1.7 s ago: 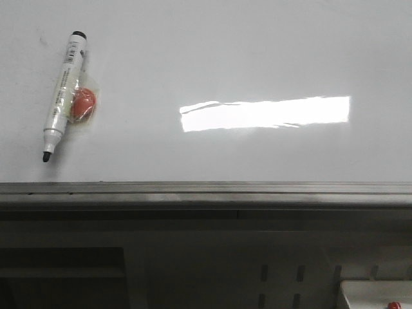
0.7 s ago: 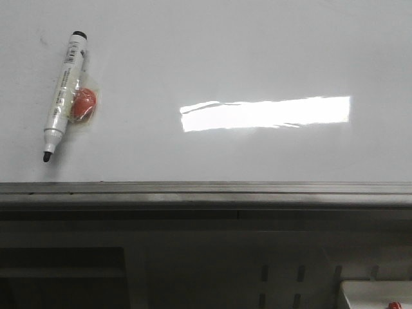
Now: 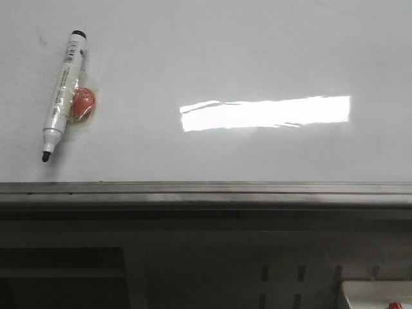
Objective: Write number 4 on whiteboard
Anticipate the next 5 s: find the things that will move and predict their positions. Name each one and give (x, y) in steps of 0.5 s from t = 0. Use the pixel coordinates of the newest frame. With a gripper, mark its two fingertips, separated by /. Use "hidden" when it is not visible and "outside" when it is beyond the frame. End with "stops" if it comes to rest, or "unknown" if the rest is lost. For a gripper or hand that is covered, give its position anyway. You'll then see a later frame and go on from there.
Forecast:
white marker with taped red magnet: (66, 95) (66, 95) (66, 95) (66, 95) (66, 95) (66, 95) (75, 94) (79, 47) (90, 9) (105, 19) (110, 23)
left gripper: outside outside outside outside (57, 79)/(31, 72) (88, 112)/(58, 102) (81, 128)/(61, 116) (81, 90)/(62, 70) (84, 64)/(65, 32) (88, 78)/(70, 40) (90, 84)/(72, 43)
right gripper: outside outside outside outside outside outside outside outside (250, 42)/(300, 41) (115, 9)/(197, 8) (116, 1)/(167, 1)

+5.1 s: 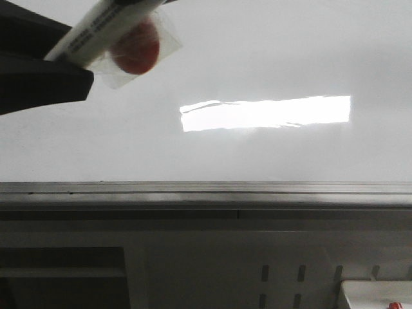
white marker with taped red magnet: (111, 24) (119, 11) (127, 1) (129, 8) (120, 43) (181, 50) (181, 21) (159, 12) (162, 41) (139, 75) (105, 85)
right gripper: (121, 0)/(164, 0) outside outside outside (109, 32)/(135, 31) (176, 30)/(202, 28) outside (156, 2)/(174, 0) (155, 20)/(180, 17) (126, 56)/(157, 51) (87, 69)/(123, 61)

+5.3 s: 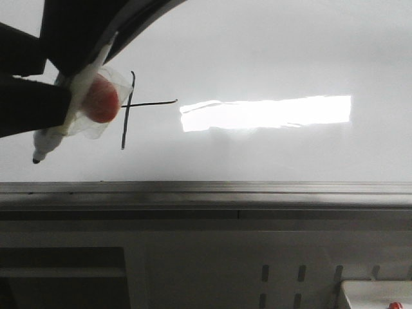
white marker with taped red magnet: (81, 81) (79, 73) (77, 68) (63, 64) (17, 70) (27, 105) stops
left gripper: (68, 107)/(45, 58) (75, 120)/(52, 73) (70, 123)/(50, 85) (59, 122)/(40, 95) (30, 112)/(9, 93) (40, 137)/(8, 78) (48, 136)/(12, 75) outside outside outside outside
right gripper: (59, 67)/(98, 58) (55, 53)/(98, 48) (50, 46)/(94, 42) (46, 41)/(91, 37) outside outside outside outside outside outside outside

